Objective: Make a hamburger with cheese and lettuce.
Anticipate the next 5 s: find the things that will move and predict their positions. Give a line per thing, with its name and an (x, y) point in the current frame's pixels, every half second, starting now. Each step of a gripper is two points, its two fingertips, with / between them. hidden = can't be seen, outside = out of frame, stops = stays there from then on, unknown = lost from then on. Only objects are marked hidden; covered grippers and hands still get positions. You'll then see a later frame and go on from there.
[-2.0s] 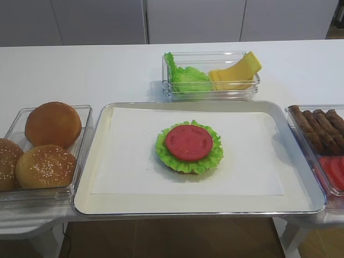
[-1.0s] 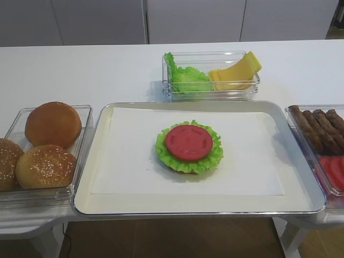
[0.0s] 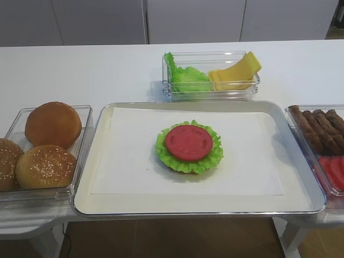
brown meat patty: (306, 130) (306, 130) (306, 130) (306, 130) (306, 130) (306, 130) (307, 130) (307, 130) (308, 130) (310, 119) (314, 94)
robot's right gripper: outside outside outside (323, 62)/outside (286, 108)/(311, 103) (284, 120)/(308, 114) (290, 121)/(306, 116) (293, 120)/(302, 117) (295, 120)/(302, 118) (297, 104)/(305, 102) (314, 72)/(323, 70)

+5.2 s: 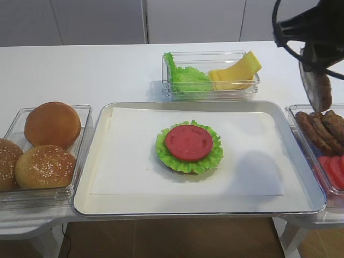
brown meat patty: (316, 85) (257, 96) (218, 111) (208, 128) (207, 124) (204, 121) (205, 124) (203, 126) (201, 128) (198, 138) (197, 141)
robot's right gripper: (307, 66)/(316, 64) (244, 85)/(252, 82) (204, 98)/(211, 96) (196, 116)/(202, 113) (195, 114)/(202, 111) (189, 110)/(196, 107) (193, 111)/(200, 108) (191, 116)/(198, 113) (188, 116)/(195, 113) (179, 120)/(194, 113) (190, 118)/(205, 111)

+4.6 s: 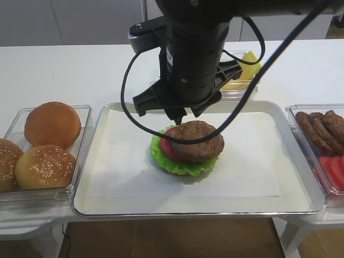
robot's right gripper: (178, 120)/(193, 113) (198, 115)/(213, 108) (230, 114)/(245, 109) (230, 132)/(244, 128) (225, 141)/(240, 137) (225, 137)/(239, 133) (246, 116)/(263, 111) (316, 67)/(336, 65) outside outside outside

